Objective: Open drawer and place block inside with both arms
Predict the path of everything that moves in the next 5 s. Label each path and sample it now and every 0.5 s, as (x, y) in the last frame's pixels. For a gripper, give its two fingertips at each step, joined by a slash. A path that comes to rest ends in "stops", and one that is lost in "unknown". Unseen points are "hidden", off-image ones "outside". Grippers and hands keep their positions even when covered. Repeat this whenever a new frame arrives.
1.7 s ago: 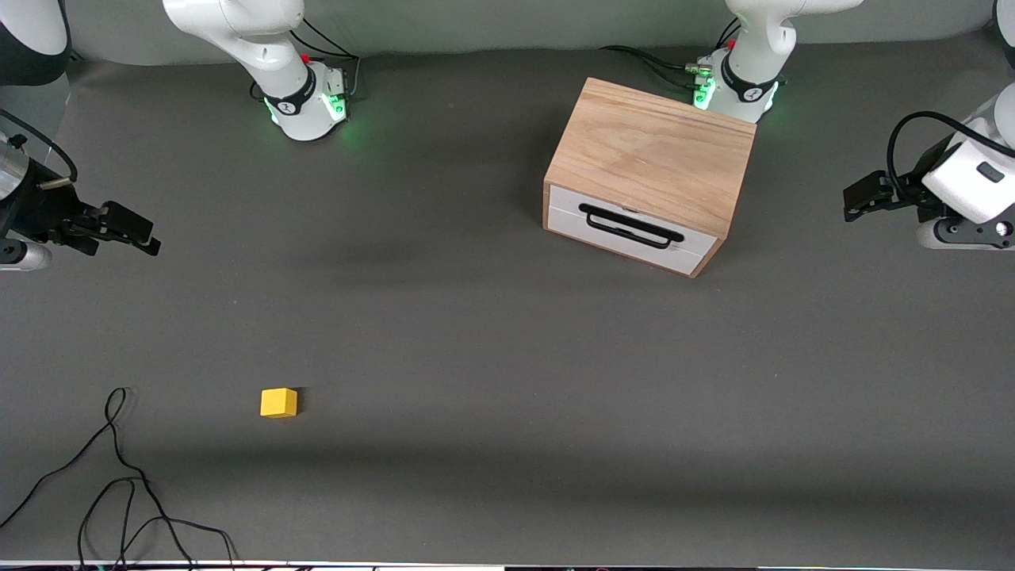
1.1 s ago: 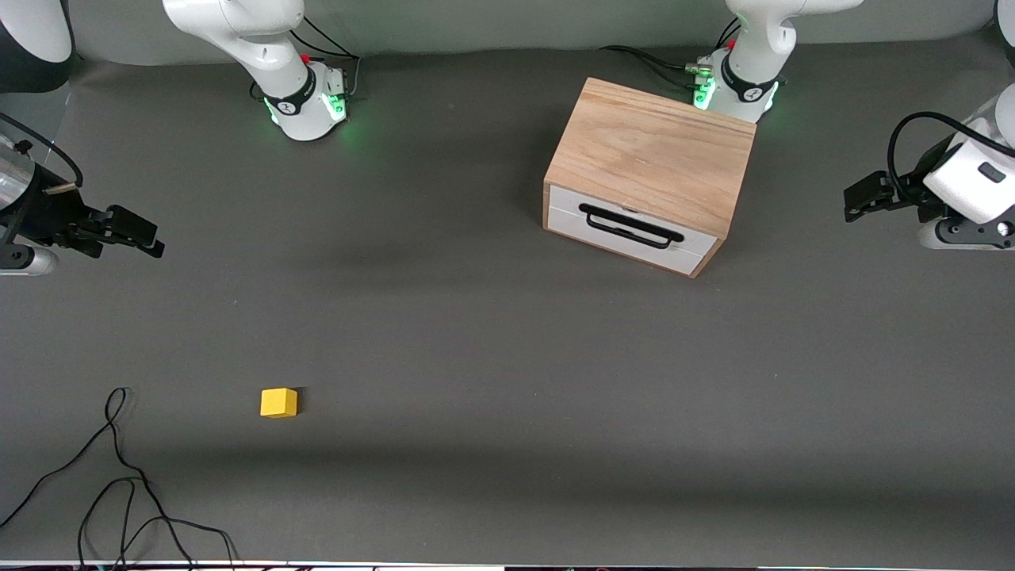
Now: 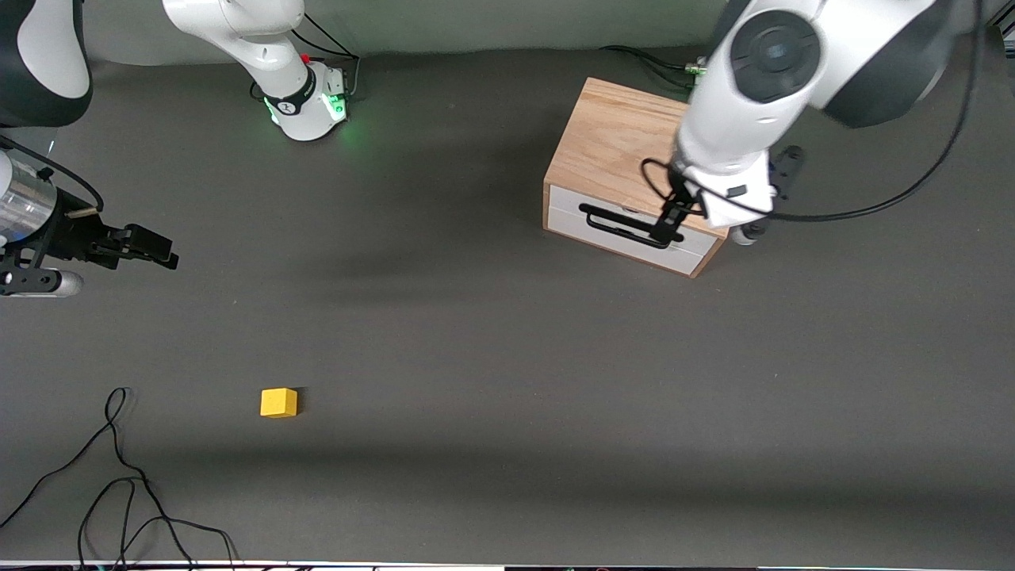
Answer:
white-fronted wooden drawer: (647, 192) (647, 192) (647, 192) (647, 192) (646, 194) (645, 196) (644, 199) (639, 210) (634, 222) (628, 237) (622, 251)
robot's left gripper: (662, 231)/(691, 182) (622, 236)/(642, 186) (622, 268)/(640, 221) (627, 284)/(642, 240) (622, 275)/(635, 232) (615, 277)/(628, 234) (610, 289)/(624, 247) (603, 308)/(617, 265) (596, 318)/(610, 275) (590, 346)/(602, 303) (588, 355)/(600, 311)
robot's right gripper: (119, 263)/(173, 264) (120, 279)/(175, 280) (125, 293)/(179, 294) (142, 315)/(195, 317) (150, 324)/(201, 326) (153, 327)/(204, 329) (156, 335)/(206, 337) (173, 362)/(221, 364) (208, 398)/(252, 400) (242, 414)/(284, 414) (255, 419)/(296, 419)

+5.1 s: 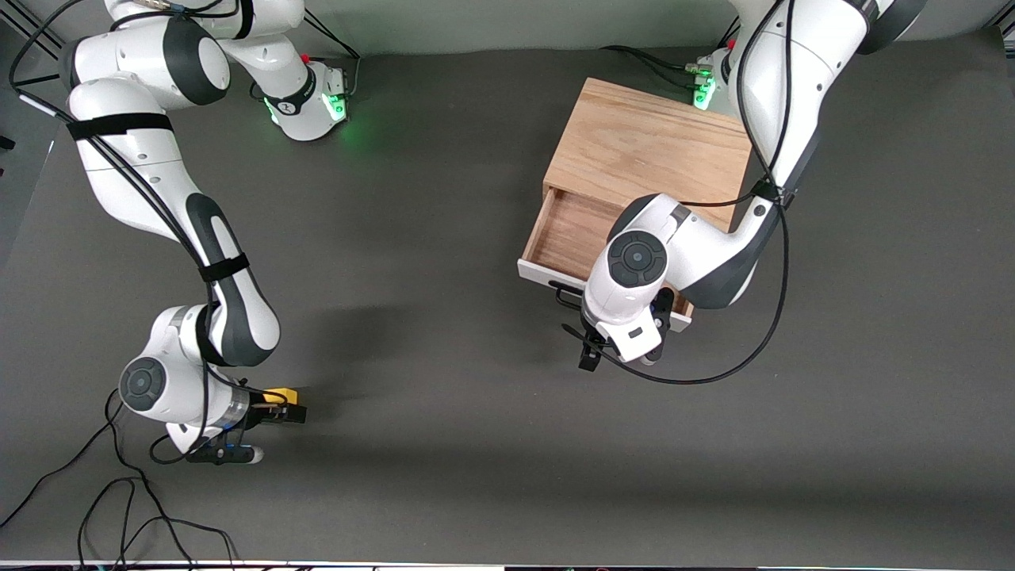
yellow block: (279, 403) (279, 403) (277, 398) (266, 373) (269, 322) (465, 261) (577, 243) (583, 245) stops
robot's left gripper: (586, 358)/(597, 314) (577, 374)/(588, 329) (596, 393)/(605, 346) (711, 366)/(731, 315) (815, 295)/(862, 259) (860, 249)/(922, 236) (865, 241)/(933, 243) (865, 236)/(934, 238) (870, 240)/(940, 242) stops
robot's right gripper: (261, 418)/(301, 418) (269, 411)/(308, 411) (269, 407)/(302, 407) (263, 405)/(287, 405) (261, 326)/(293, 327) (454, 260)/(487, 264) (566, 240)/(594, 246) (574, 241)/(598, 249) (574, 243)/(599, 251) (568, 241)/(611, 254) (518, 256)/(566, 273)

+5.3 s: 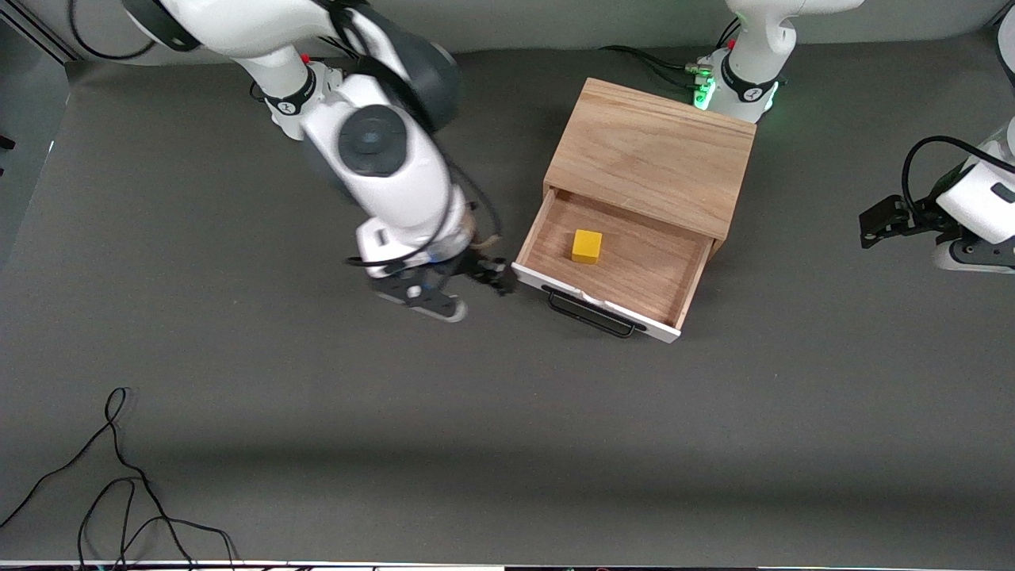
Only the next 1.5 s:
robot's right gripper: (450, 274)/(500, 291) (265, 287)/(318, 302) (121, 282)/(174, 291) unknown

